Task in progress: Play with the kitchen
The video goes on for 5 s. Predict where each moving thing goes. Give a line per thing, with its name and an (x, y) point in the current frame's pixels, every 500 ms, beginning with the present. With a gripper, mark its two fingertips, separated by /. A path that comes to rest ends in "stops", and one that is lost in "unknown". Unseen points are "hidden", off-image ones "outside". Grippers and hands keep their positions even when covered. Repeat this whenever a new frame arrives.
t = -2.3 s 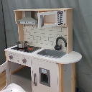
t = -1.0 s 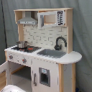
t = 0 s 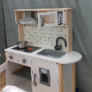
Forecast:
white robot gripper: outside outside outside outside outside outside outside (1, 21)/(6, 35) (5, 19)/(10, 33) (11, 17)/(16, 31) (17, 15)/(21, 30)

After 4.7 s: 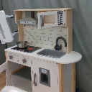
white robot gripper: (13, 17)/(18, 31) (19, 16)/(23, 30) (26, 17)/(28, 29) (28, 18)/(29, 28) (29, 19)/(30, 25) (32, 19)/(33, 21) (37, 18)/(37, 20) (43, 22)/(43, 23) (48, 23)/(48, 25) (49, 21)/(49, 22) (49, 20)/(49, 21)

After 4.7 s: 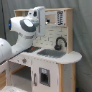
white toy microwave door: (51, 19) (51, 19) (51, 19) (50, 19) (49, 19) (49, 18) (50, 18) (51, 17) (52, 17) stops
white robot gripper: (49, 20)/(49, 22) (49, 20)/(49, 21) (47, 19)/(47, 20) (44, 18)/(44, 20) (42, 18)/(42, 19) (40, 17)/(40, 18) (38, 18)/(38, 19) (39, 17)/(39, 19) (40, 16)/(40, 18) (40, 15)/(40, 17) (39, 14)/(40, 16)

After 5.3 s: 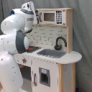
white robot gripper: (38, 11)/(39, 17) (32, 9)/(35, 19) (27, 10)/(31, 20) (20, 13)/(24, 23) (14, 17)/(18, 26) (9, 20)/(13, 30) (5, 24)/(9, 34) (3, 28)/(6, 38) (6, 30)/(6, 35) (9, 31)/(7, 32) (12, 31)/(6, 32)

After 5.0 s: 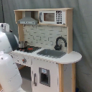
white robot gripper: (12, 31)/(6, 32) (13, 31)/(7, 32) (14, 32)/(7, 33) (16, 33)/(8, 34) (18, 34)/(10, 35) (21, 36)/(13, 37) (23, 37)/(16, 38) (25, 38)/(18, 40) (26, 39)/(18, 41) (26, 40)/(18, 41) (26, 41)/(18, 42)

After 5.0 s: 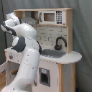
white robot gripper: (26, 41)/(18, 42) (24, 41)/(17, 43) (23, 40)/(16, 41) (23, 38)/(16, 40) (24, 39)/(17, 40) (25, 39)/(19, 41) (25, 41)/(20, 42) (24, 42)/(20, 44) (24, 44)/(20, 45) (24, 43)/(22, 43) (25, 41)/(23, 42)

